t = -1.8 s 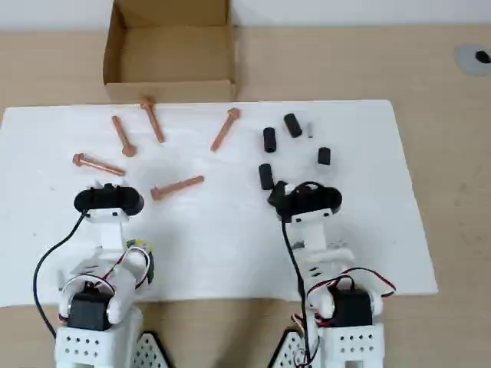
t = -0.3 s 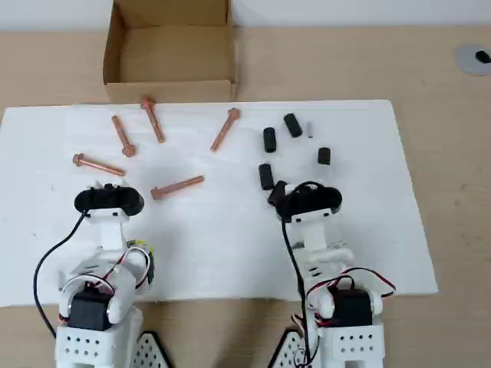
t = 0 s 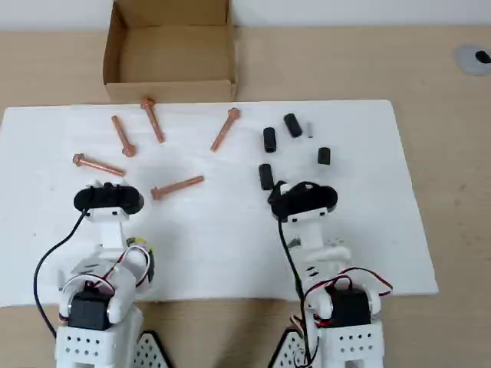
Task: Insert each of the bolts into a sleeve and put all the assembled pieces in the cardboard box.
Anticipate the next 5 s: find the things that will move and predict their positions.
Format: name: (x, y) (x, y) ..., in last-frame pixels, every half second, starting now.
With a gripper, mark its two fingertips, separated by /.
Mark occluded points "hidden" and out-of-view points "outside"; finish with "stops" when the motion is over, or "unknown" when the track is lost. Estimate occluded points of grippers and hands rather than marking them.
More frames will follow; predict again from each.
left gripper: (112, 222)/(132, 227) (51, 195)/(68, 195) (37, 154)/(55, 156) (52, 157)/(68, 168) (65, 157)/(77, 173) (73, 154)/(81, 171) (81, 151)/(84, 168) (87, 153)/(86, 166) (90, 161)/(87, 171) (88, 160)/(89, 166) (84, 156)/(91, 158)
right gripper: (299, 221)/(311, 219) (318, 194)/(333, 192) (308, 130)/(324, 127) (299, 139)/(313, 135) (292, 147)/(305, 142) (292, 147)/(305, 142) (292, 147)/(305, 142) (292, 147)/(305, 142) (292, 147)/(305, 142) (283, 154)/(297, 148) (273, 163)/(288, 157)

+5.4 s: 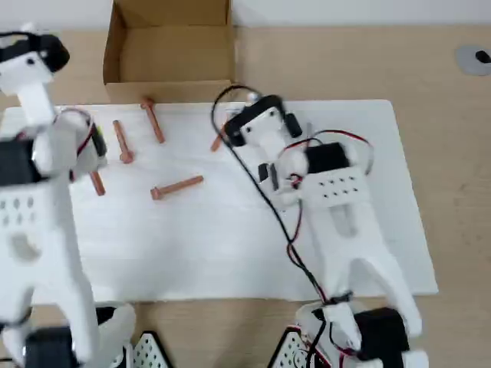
copper bolt: (92, 171) (88, 182) (84, 190) (86, 188) (87, 185) (86, 178) (81, 161) (104, 130) (119, 117) (132, 133) (167, 164)
black sleeve: (265, 176) (265, 176) (265, 176) (265, 176) (264, 176) (262, 157) (269, 96) hidden hidden (204, 198) (194, 199)
black sleeve: hidden hidden (278, 193) (278, 193) hidden hidden (302, 205) hidden hidden (302, 205) (302, 205)
left gripper: (81, 153)/(92, 151) (79, 174)/(92, 171) (77, 189)/(91, 186) (79, 186)/(93, 183) (80, 183)/(94, 179) (79, 176)/(93, 172) (70, 157)/(85, 152) (88, 123)/(107, 115) (99, 111)/(122, 100) (111, 128)/(135, 118) (150, 156)/(173, 151)
right gripper: (265, 170)/(280, 163) (259, 164)/(281, 156) (254, 165)/(281, 157) (253, 177)/(282, 169) (255, 179)/(276, 173) (255, 159)/(270, 155) (259, 99)/(278, 92) (268, 140)/(287, 130) (236, 195)/(252, 181) (193, 202)/(209, 185) (184, 203)/(198, 185)

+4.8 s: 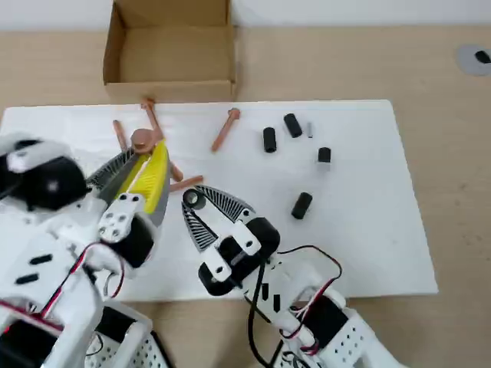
copper bolt: (156, 154) (184, 179) (176, 169) (174, 162) (169, 159) (163, 156) (161, 182) (171, 180) (185, 179) (189, 180) (192, 178)
left gripper: (138, 148)/(162, 140) (168, 168)/(189, 166) (159, 158)/(181, 155) (160, 150)/(181, 147) (154, 147)/(174, 143) (148, 144)/(168, 140) (146, 173)/(166, 169) (156, 170)/(176, 166) (170, 169)/(192, 167) (176, 168)/(197, 166) (179, 165)/(200, 164)
right gripper: (183, 203)/(198, 186) (185, 204)/(199, 185) (184, 205)/(197, 185) (185, 205)/(198, 185) (184, 204)/(199, 185) (183, 202)/(199, 185) (183, 202)/(200, 186) (187, 209)/(204, 192) (189, 209)/(204, 192) stops

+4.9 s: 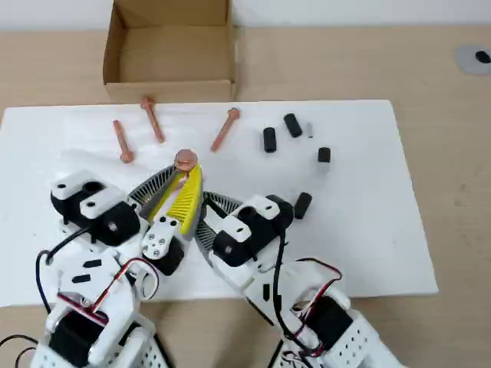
copper bolt: (192, 179) (194, 177) (197, 203) (211, 193) (217, 104) hidden hidden hidden (186, 76) (178, 80) (170, 84)
black sleeve: (199, 204) (199, 204) hidden (215, 195) hidden hidden hidden hidden (192, 81) hidden hidden
left gripper: (178, 166)/(199, 163) (182, 165)/(203, 165) (191, 169)/(217, 175) (158, 174)/(190, 181) (104, 167)/(137, 161) (97, 168)/(128, 161) (105, 176)/(134, 169) (102, 175)/(130, 167) (89, 166)/(115, 157) (103, 143)/(124, 142) (118, 120)/(133, 128)
right gripper: (191, 209)/(205, 192) (191, 209)/(205, 192) (190, 211)/(205, 194) (201, 197)/(219, 182) (205, 109)/(225, 100) (188, 40)/(206, 34) (194, 42)/(211, 38) (197, 53)/(220, 48) (202, 31)/(235, 24) (209, 34)/(239, 28) (215, 38)/(242, 31)

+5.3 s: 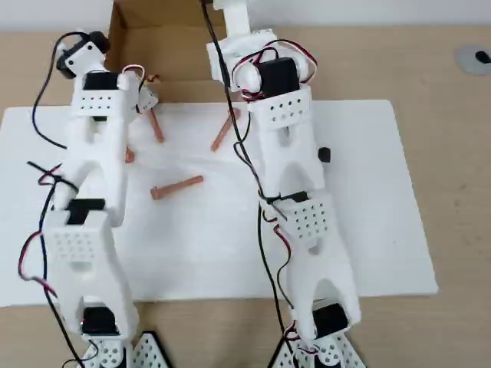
copper bolt: (153, 120) (150, 120) (147, 120) (148, 123) (150, 127) (151, 128) (161, 127) (166, 127) stops
left gripper: (127, 107)/(138, 120) (130, 110)/(141, 123) (134, 114)/(144, 127) (123, 106)/(135, 118) (110, 94)/(122, 107) (117, 104)/(128, 119) (131, 113)/(141, 127) (119, 98)/(131, 113) (137, 97)/(149, 110) (151, 112)/(167, 119) (156, 115)/(170, 117)
right gripper: (219, 40)/(244, 34) (220, 42)/(246, 35) (222, 43)/(247, 37) (226, 48)/(252, 42) (231, 54)/(257, 48) (233, 56)/(259, 51) (233, 56)/(259, 51) (232, 60)/(257, 55) (232, 61)/(257, 56) stops

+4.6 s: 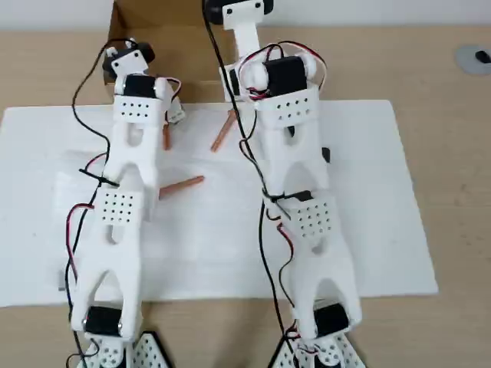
copper bolt: (166, 127) (166, 124) (161, 112) (137, 82) (125, 114) (121, 125) (118, 131) (115, 135) (109, 137) (96, 134) (86, 132)
left gripper: (153, 116)/(170, 121) (156, 115)/(169, 116) (154, 103)/(164, 102) (129, 70)/(141, 68) (119, 113)/(132, 110) (116, 133)/(130, 130) (113, 139)/(128, 136) (110, 142)/(126, 139) (103, 142)/(120, 139) (91, 138)/(108, 134) (81, 134)/(98, 130)
right gripper: (229, 67)/(255, 61) (231, 64)/(256, 58) (238, 65)/(264, 61) (263, 96)/(289, 94) (259, 128)/(286, 124) (256, 138)/(282, 133) (257, 137)/(279, 133) (259, 128)/(276, 125) (251, 110)/(267, 106) (227, 79)/(246, 71) (208, 54)/(230, 42)

